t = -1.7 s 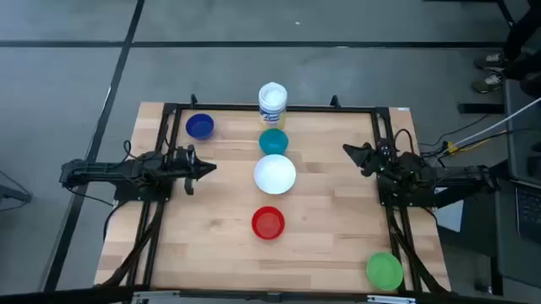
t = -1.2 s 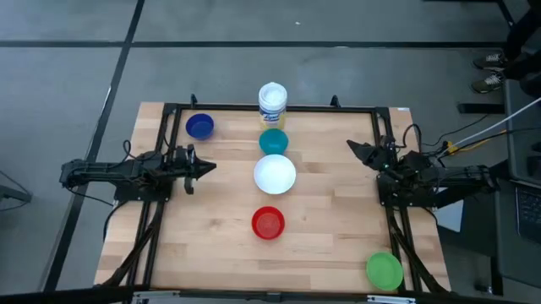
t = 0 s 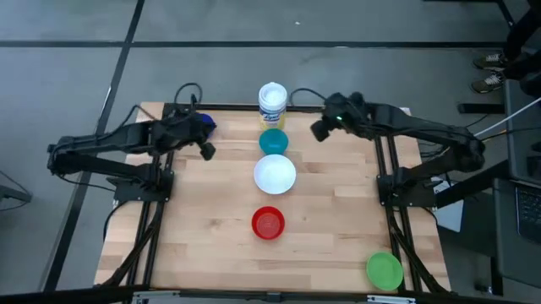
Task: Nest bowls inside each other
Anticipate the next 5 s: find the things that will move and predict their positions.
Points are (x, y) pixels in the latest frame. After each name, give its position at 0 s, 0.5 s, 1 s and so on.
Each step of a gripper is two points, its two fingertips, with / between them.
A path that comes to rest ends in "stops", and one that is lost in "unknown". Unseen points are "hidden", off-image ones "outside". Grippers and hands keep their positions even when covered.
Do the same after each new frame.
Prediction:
teal bowl: (273, 142) (273, 142) (273, 142) (273, 142) (273, 142) (273, 142) (276, 149) (265, 141) (255, 125) (259, 100) (298, 84)
white bowl: (275, 174) (275, 174) (275, 174) (275, 174) (275, 174) (275, 174) (275, 184) (275, 188) stops
red bowl: (268, 223) (268, 223) (268, 223) (268, 223) (268, 223) (268, 223) (268, 224) (267, 232) (265, 238) stops
robot's right gripper: (321, 114)/(326, 110) (294, 121)/(300, 117) (283, 129)/(290, 126) (286, 141)/(293, 138) (284, 144)/(291, 141) (284, 145)/(291, 142) (288, 149)/(290, 148) (282, 142)/(282, 142) (249, 117)/(249, 117) (259, 100)/(259, 100) (285, 68)/(285, 68)

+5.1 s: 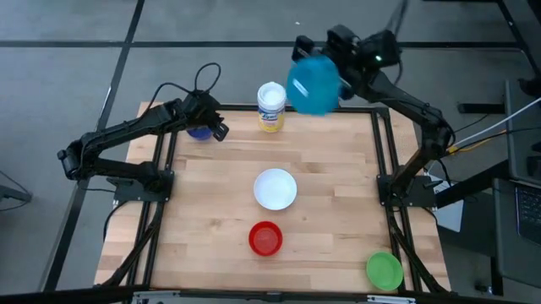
teal bowl: (314, 85) (367, 127) (371, 128) (342, 100) (285, 35) (302, 43) (297, 102) (286, 159) (282, 179) (279, 187) (278, 187)
robot's left gripper: (220, 115)/(223, 118) (220, 115)/(224, 118) (221, 115)/(225, 119) (221, 116)/(225, 119) (221, 116)/(225, 119) (221, 116)/(225, 119) (221, 116)/(225, 119) (225, 121)/(229, 125) (233, 129)/(237, 132) (243, 133)/(246, 137) (242, 131)/(245, 134)
robot's right gripper: (296, 75)/(296, 75) (341, 109)/(341, 109) (350, 116)/(350, 116) (317, 73)/(317, 72) (292, 27)/(292, 27) (340, 22)/(340, 22) (303, 102)/(303, 102) (294, 156)/(294, 156) (285, 170)/(285, 170) (285, 180)/(285, 180) (286, 177)/(286, 177)

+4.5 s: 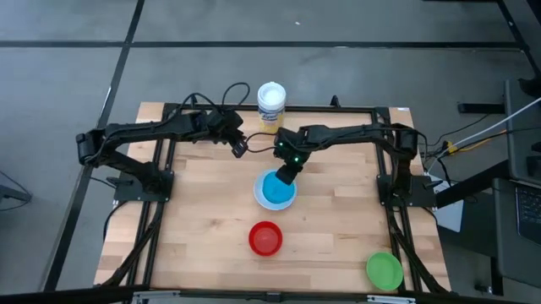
robot's left gripper: (243, 133)/(246, 137) (242, 131)/(245, 134) (242, 131)/(245, 134) (241, 120)/(244, 123) (203, 91)/(207, 94) (202, 95)/(206, 98) (204, 95)/(208, 98) (206, 95)/(210, 98) stops
robot's right gripper: (285, 180)/(285, 180) (286, 177)/(286, 177) (278, 174)/(281, 170) (272, 157)/(274, 151) (307, 172)/(309, 164) (344, 197)/(346, 189) (374, 233)/(373, 224) (380, 255)/(378, 246) (378, 256)/(377, 249) (375, 256)/(375, 248) (372, 257)/(371, 250)

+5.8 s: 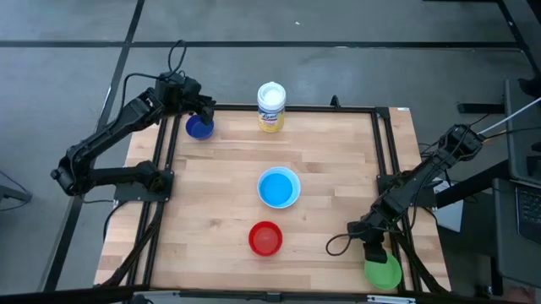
green bowl: (383, 270) (385, 274) (384, 274) (383, 271) (377, 250) (363, 205) (349, 161) (351, 142) (331, 146) (271, 156) (265, 165)
robot's left gripper: (213, 99)/(216, 102) (217, 92)/(220, 95) (218, 96)/(222, 99) (220, 100)/(224, 104) (224, 102)/(227, 106) (228, 101)/(232, 104) (233, 106)/(236, 110) stops
robot's right gripper: (368, 257)/(368, 254) (367, 256)/(366, 249) (388, 260)/(385, 253) (381, 259)/(379, 253) (371, 249)/(371, 249) (320, 211)/(320, 211) (304, 146)/(304, 145) (347, 134)/(347, 134) (306, 122)/(306, 122) (269, 142)/(269, 142) (279, 169)/(279, 169)

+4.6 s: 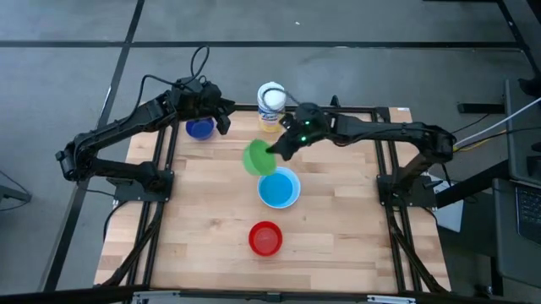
green bowl: (260, 158) (266, 167) (273, 177) (279, 184) (279, 182) (277, 187) stops
robot's left gripper: (235, 103)/(238, 107) (235, 103)/(238, 107) (235, 104)/(238, 108) (235, 104)/(238, 108) (235, 104)/(238, 108) (235, 104)/(238, 108) (234, 115)/(236, 119) (222, 145)/(223, 149) (211, 136)/(215, 141) (203, 127)/(208, 134) (204, 134)/(209, 140)
robot's right gripper: (267, 150)/(267, 150) (282, 171)/(282, 171) (288, 177)/(288, 177) (288, 175)/(288, 175) (288, 174)/(288, 174) (283, 178)/(288, 172) (264, 160)/(268, 153) (252, 116)/(253, 107) stops

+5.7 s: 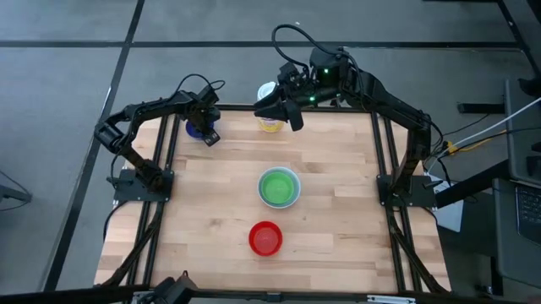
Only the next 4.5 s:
dark blue bowl: (200, 127) (201, 122) (203, 117) (223, 104) (243, 90) (253, 101) (260, 118) (267, 136) (264, 156) (267, 173)
robot's left gripper: (208, 135)/(210, 138) (206, 140)/(206, 140) (209, 125)/(209, 125) (225, 109)/(225, 109) (233, 97)/(233, 97) (207, 105)/(207, 105) (225, 110)/(225, 110) (254, 139)/(254, 139) (259, 161)/(259, 161) (263, 185)/(263, 185)
robot's right gripper: (255, 115)/(255, 108) (255, 116)/(254, 109) (255, 112)/(254, 106) (254, 108)/(252, 99) (272, 47)/(271, 38) (282, 34)/(282, 24) (281, 34)/(282, 25) (282, 34)/(283, 25) (281, 37)/(283, 29) (281, 41)/(282, 32)

